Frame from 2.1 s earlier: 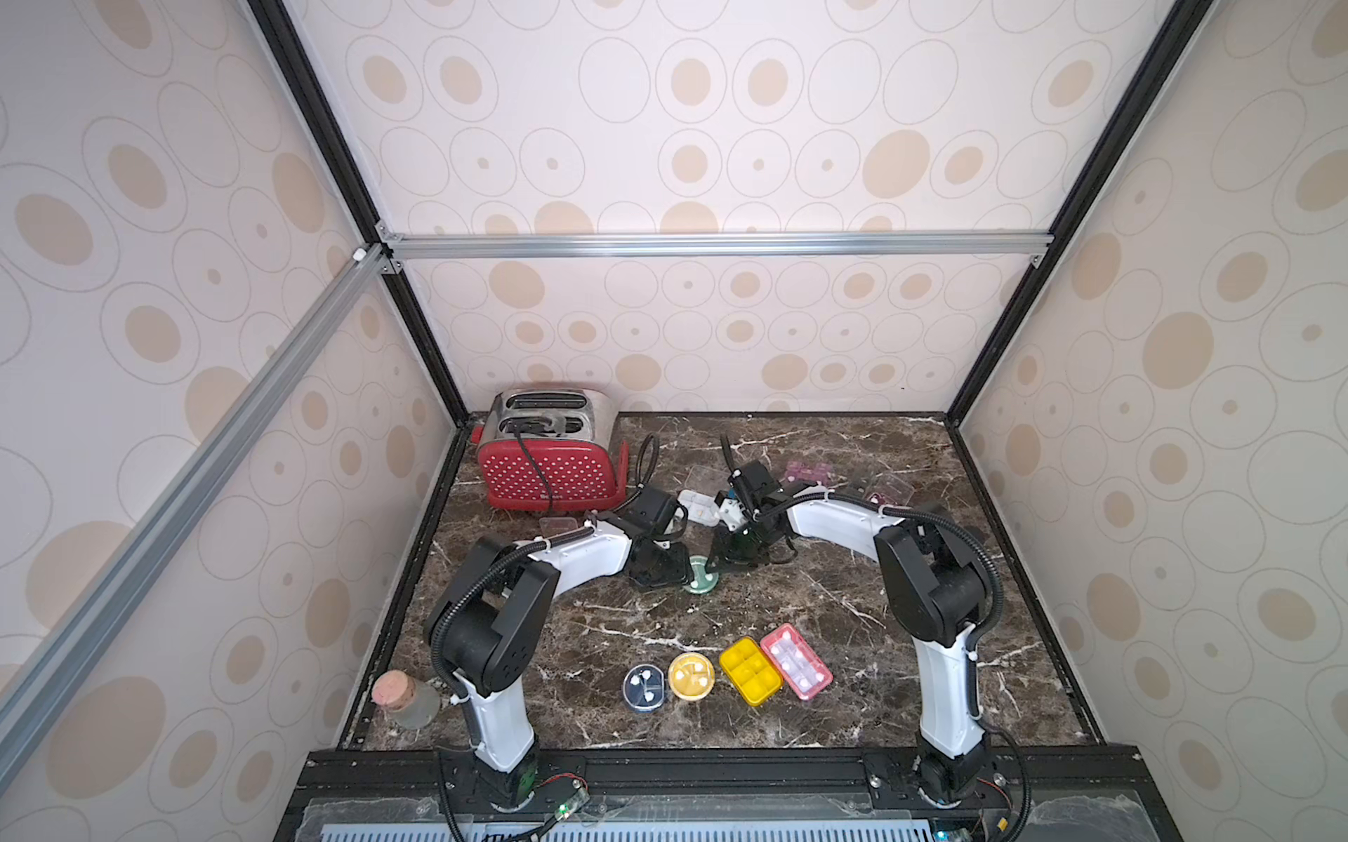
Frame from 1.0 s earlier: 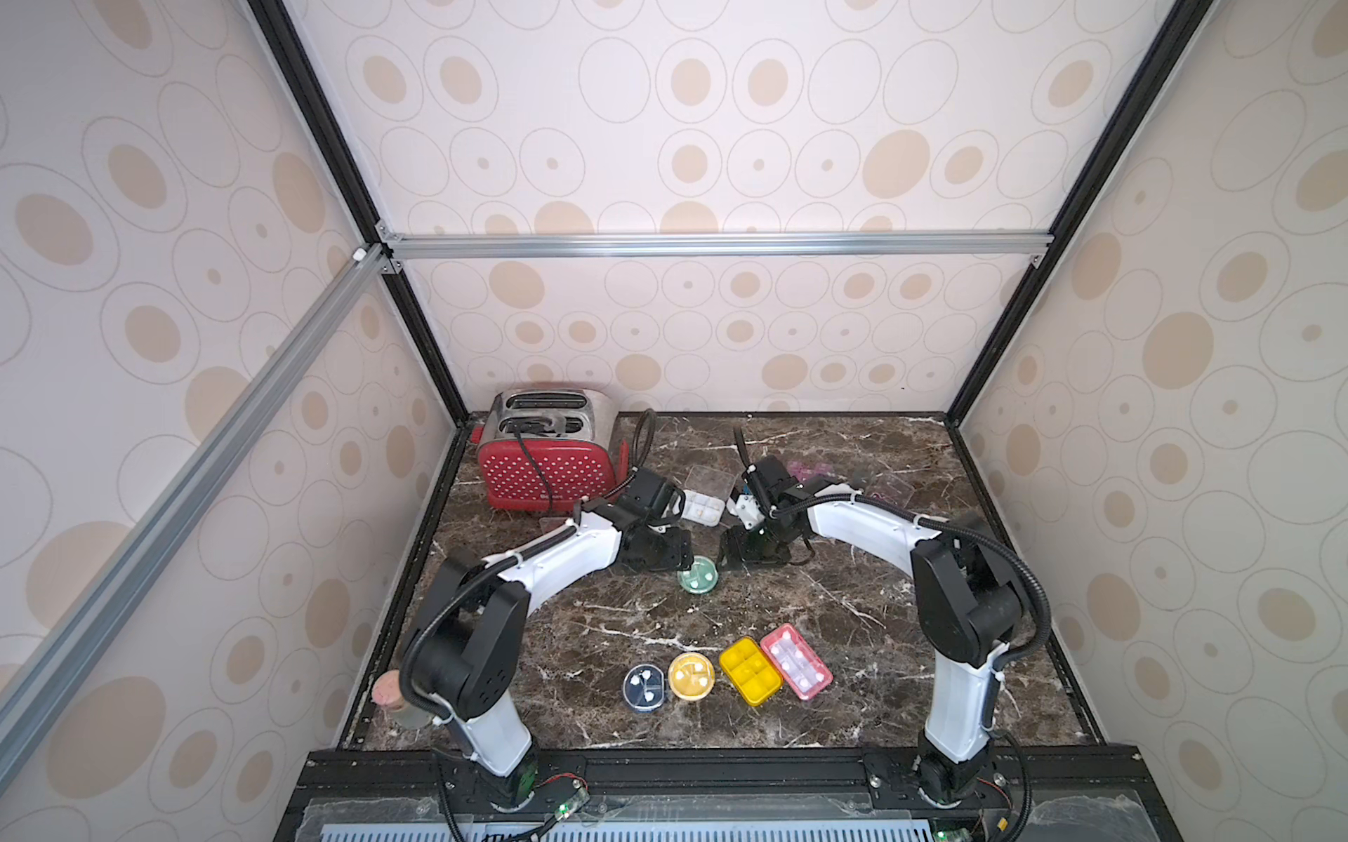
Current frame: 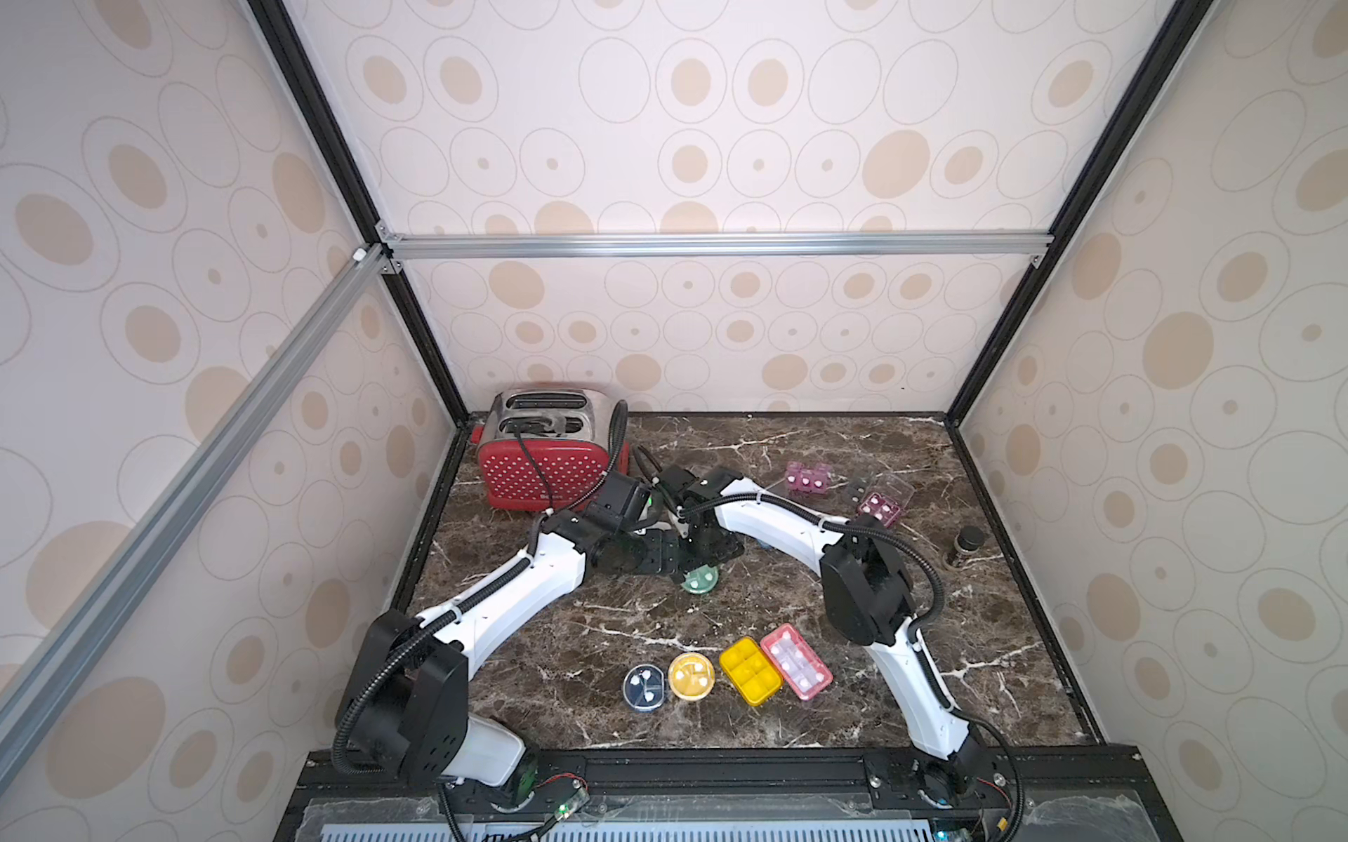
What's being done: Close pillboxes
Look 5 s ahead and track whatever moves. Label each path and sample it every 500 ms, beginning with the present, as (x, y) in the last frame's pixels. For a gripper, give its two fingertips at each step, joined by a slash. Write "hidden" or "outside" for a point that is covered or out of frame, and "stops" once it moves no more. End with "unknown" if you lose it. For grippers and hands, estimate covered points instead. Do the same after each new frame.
green round pillbox: (699, 575) (700, 575) (710, 580) (746, 594) (789, 611) (832, 627) stops
left gripper: (678, 573)/(680, 556) (675, 555)/(677, 538) (651, 578)/(652, 560) (667, 575)/(667, 556) (693, 564)/(693, 547) (718, 554)/(718, 537) (708, 564)/(709, 547) (697, 575)/(699, 558) (689, 584)/(691, 567) stops
right gripper: (689, 564)/(699, 568) (673, 567)/(683, 573) (684, 580)/(697, 587) (719, 588)/(732, 595) (760, 595)/(772, 602) (800, 602)/(813, 608) (797, 558)/(809, 564) (793, 514)/(804, 521) (792, 501)/(802, 507) (794, 505)/(804, 511) (783, 531)/(794, 537)

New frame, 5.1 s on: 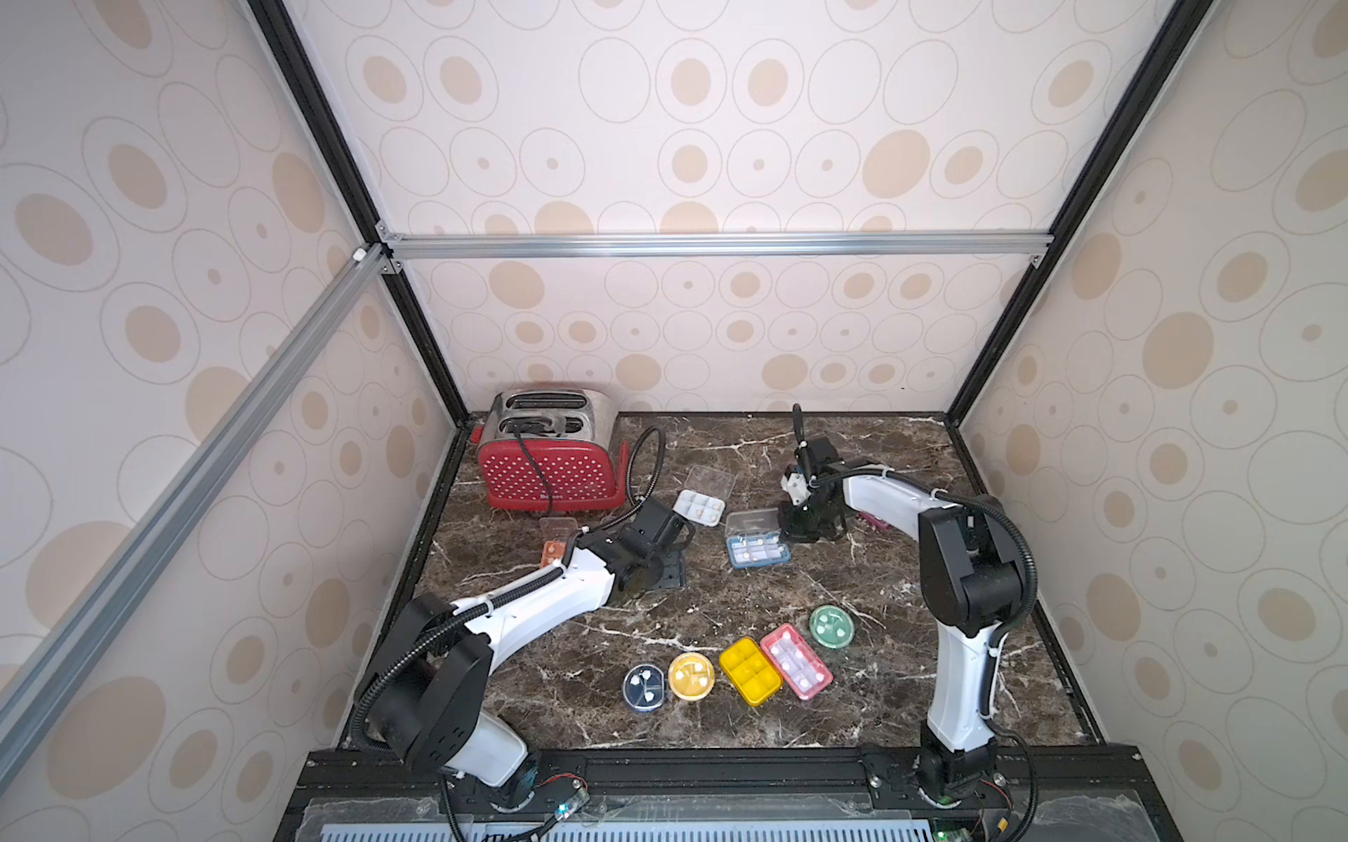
blue rectangular pillbox with clear lid: (756, 541) (734, 565) stops
left gripper: (682, 585)/(685, 568) (690, 583)/(692, 566) (705, 587)/(709, 570) (710, 587)/(712, 570) (714, 585)/(716, 570) (714, 587)/(716, 570) (714, 587)/(716, 570) (702, 595)/(706, 576) (717, 588)/(721, 571) stops
right gripper: (781, 535)/(792, 541) (760, 556)/(770, 563) (764, 536)/(773, 543) (755, 511)/(763, 519) (752, 509)/(761, 518) (751, 520)/(760, 527) (756, 530)/(764, 536) (752, 540)/(761, 547) (748, 553)/(756, 559) (752, 573)/(760, 578) (752, 575)/(761, 580)

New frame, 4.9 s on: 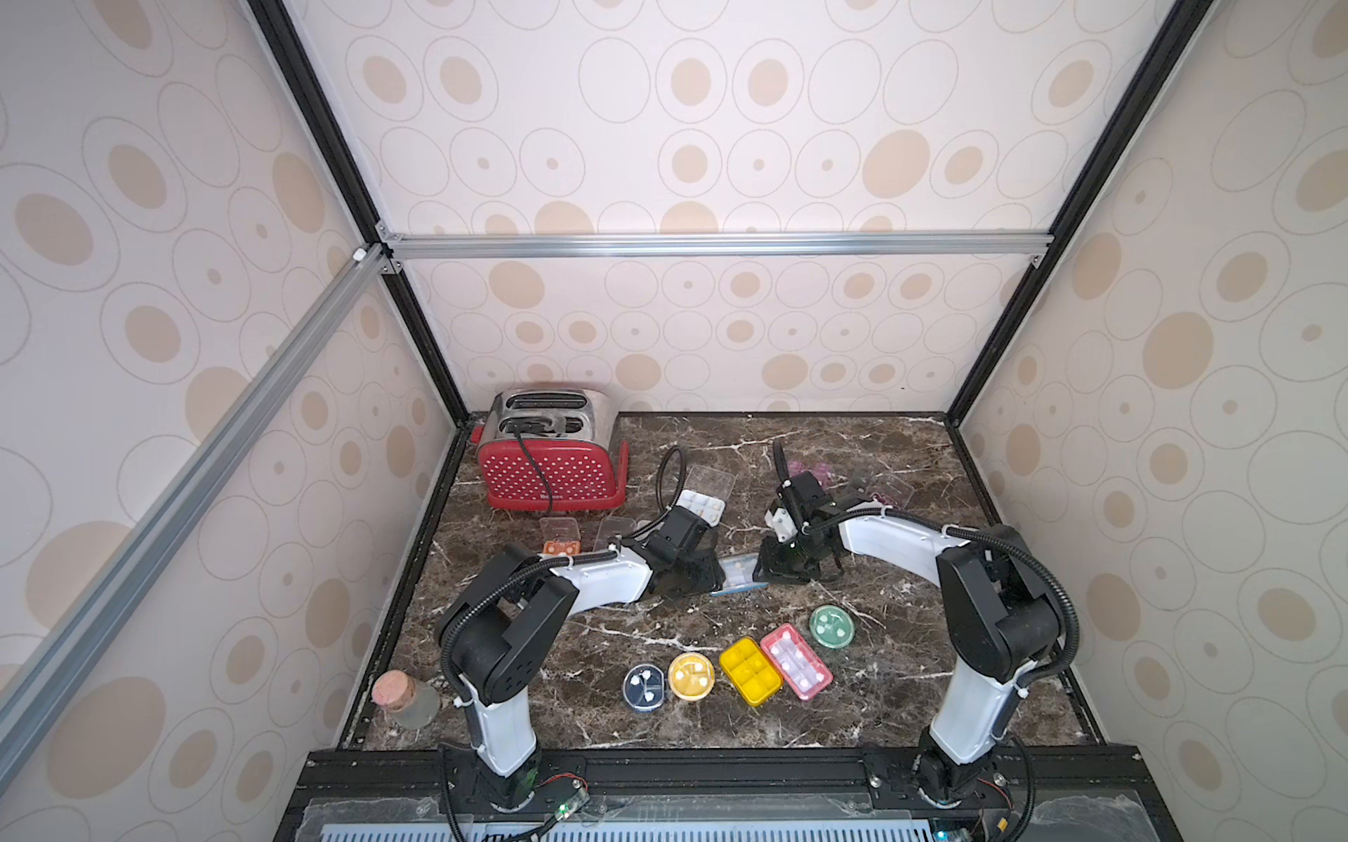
blue rectangular pillbox with clear lid: (735, 575) (735, 573) (735, 571) (735, 570) (735, 570) (735, 570) (735, 570) (734, 568) (745, 569) (820, 587) (872, 605)
left gripper: (720, 587)/(722, 570) (722, 587)/(724, 570) (721, 584)/(725, 567) (725, 585)/(729, 568) (711, 598)/(715, 580) (688, 614)/(691, 595) (661, 614)/(663, 595) (655, 607)/(657, 589) (656, 607)/(658, 588) (675, 581)/(678, 564) (684, 562)/(686, 545)
right gripper: (752, 575)/(760, 579) (754, 576)/(762, 582) (754, 577)/(762, 583) (749, 578)/(758, 585) (737, 577)/(750, 587) (724, 574)/(745, 588) (725, 578)/(752, 587) (727, 580)/(752, 586) (735, 578)/(758, 587) (798, 590)/(815, 597) (843, 603)/(855, 608)

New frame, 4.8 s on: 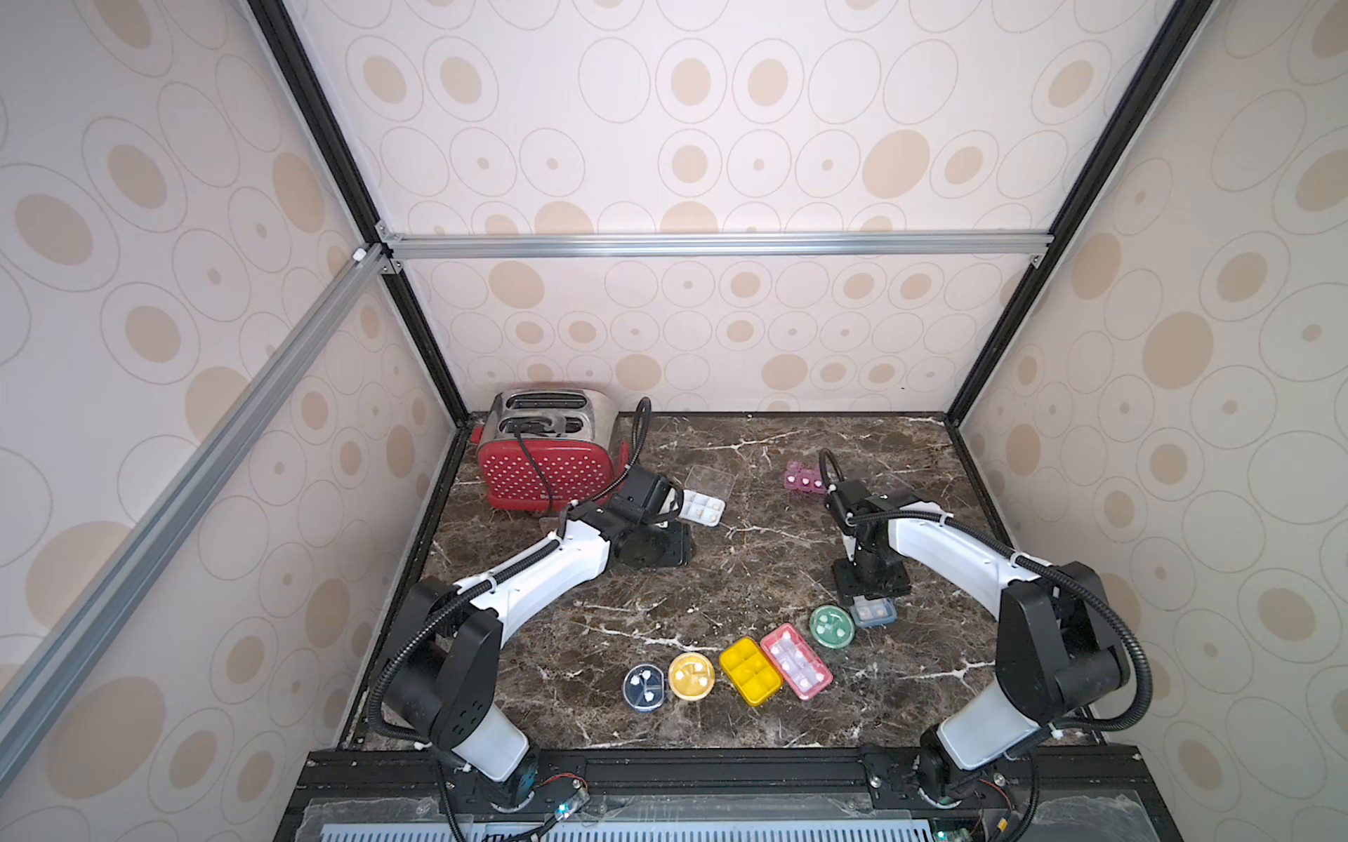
left gripper: (689, 564)/(691, 547) (678, 564)/(680, 547) (672, 575)/(674, 558) (670, 560)/(672, 543) (688, 518)/(688, 498) (699, 438)/(693, 415) (696, 461)/(691, 440) (692, 497)/(687, 478) stops
right gripper: (840, 598)/(853, 604) (847, 607)/(860, 612) (853, 610)/(866, 615) (847, 610)/(859, 617) (856, 548)/(867, 555) (868, 528)/(878, 537) (876, 516)/(887, 525) (878, 506)/(888, 516) (877, 496)/(888, 507) (880, 480)/(891, 490) (883, 486)/(893, 497)

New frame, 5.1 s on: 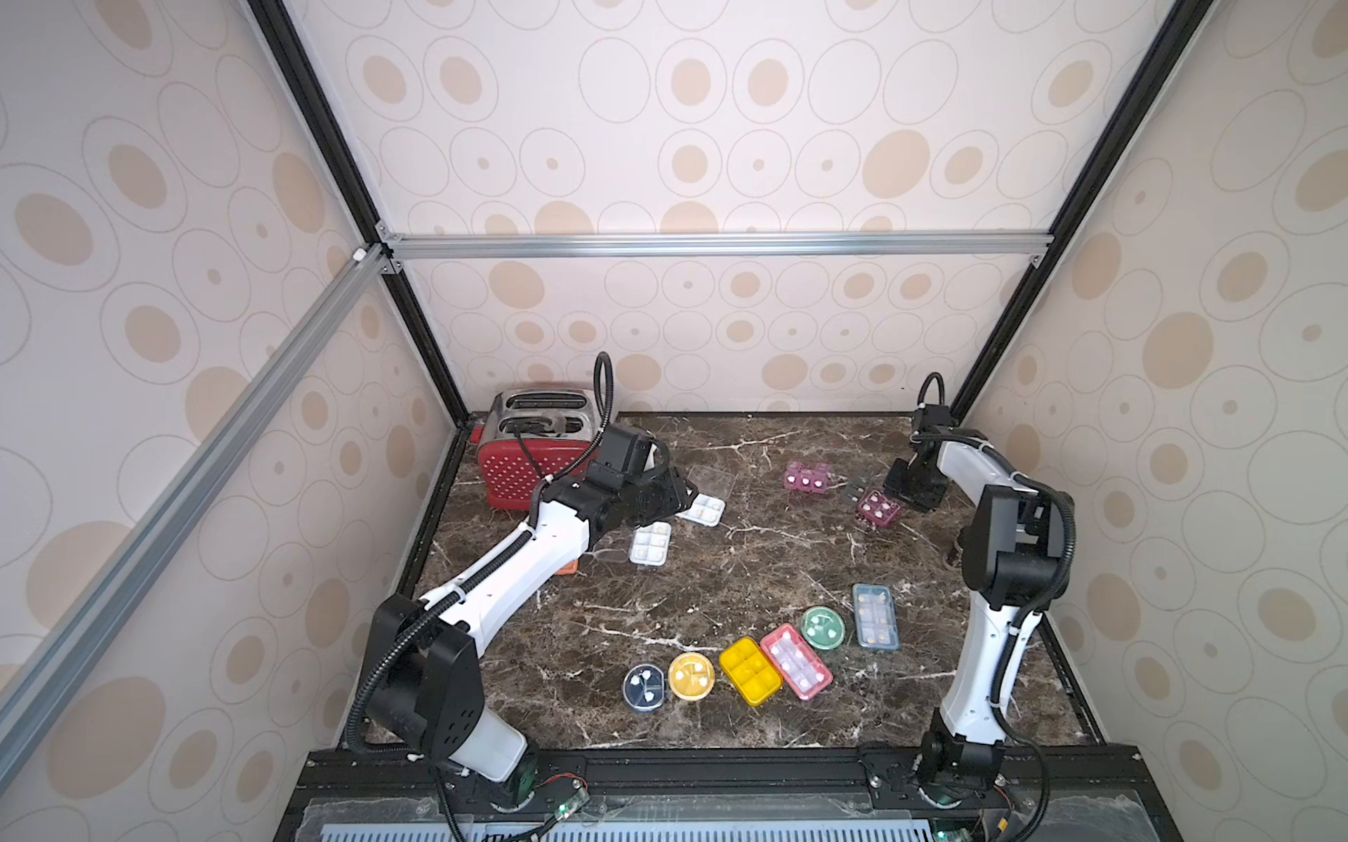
magenta square pillbox: (876, 509) (877, 508) (877, 505) (875, 502) (859, 511) (801, 531) (740, 552) (716, 567) (711, 576) stops
left gripper: (691, 505)/(689, 486) (695, 505)/(692, 486) (697, 505)/(695, 486) (698, 506)/(695, 487) (694, 517)/(691, 499) (679, 549)/(679, 533) (675, 570)/(675, 553) (679, 575)/(679, 558) (681, 580)/(683, 564) stops
right gripper: (883, 486)/(893, 497) (886, 479)/(898, 487) (890, 475)/(903, 481) (894, 482)/(906, 488) (877, 499)/(890, 504) (812, 522)/(827, 527) (737, 538)/(753, 545) (711, 550)/(726, 558) (707, 560)/(722, 568) (709, 559)/(722, 565) (717, 550)/(730, 556)

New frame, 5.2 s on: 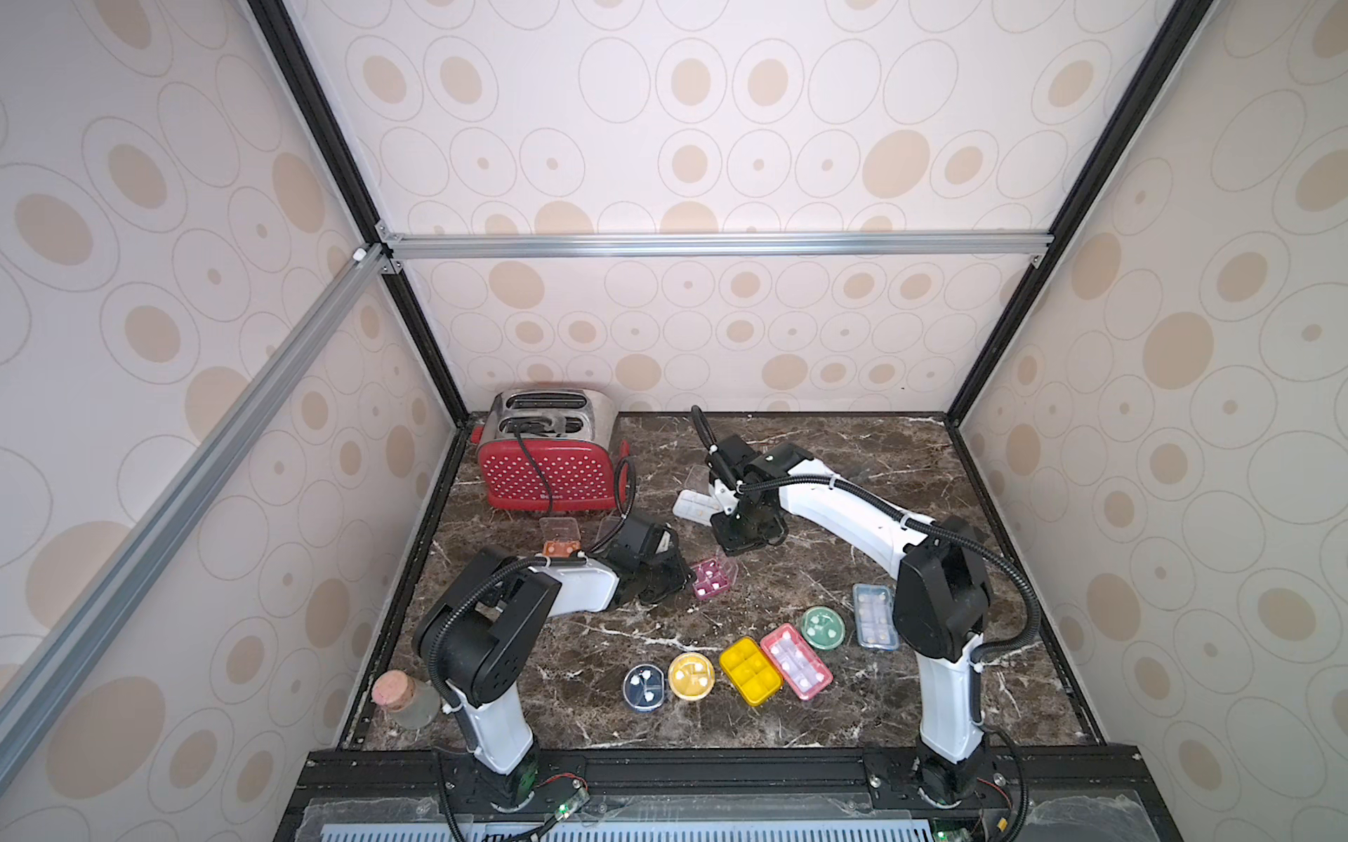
right gripper: (720, 547)/(733, 554) (718, 547)/(731, 554) (710, 551)/(723, 557) (695, 558)/(708, 562) (706, 547)/(717, 551) (719, 550)/(730, 554) (722, 557)/(733, 561) (720, 561)/(731, 565) stops

